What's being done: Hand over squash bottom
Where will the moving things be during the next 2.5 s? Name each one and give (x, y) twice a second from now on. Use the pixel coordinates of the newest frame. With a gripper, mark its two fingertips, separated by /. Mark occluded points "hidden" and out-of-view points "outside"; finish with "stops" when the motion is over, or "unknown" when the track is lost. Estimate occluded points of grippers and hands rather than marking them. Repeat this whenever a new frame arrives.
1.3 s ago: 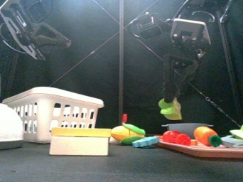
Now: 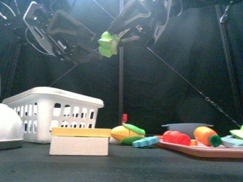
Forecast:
robot's left gripper: (95, 48)/(84, 31) (104, 51)/(95, 34) (108, 47)/(98, 31) (110, 50)/(101, 35) stops

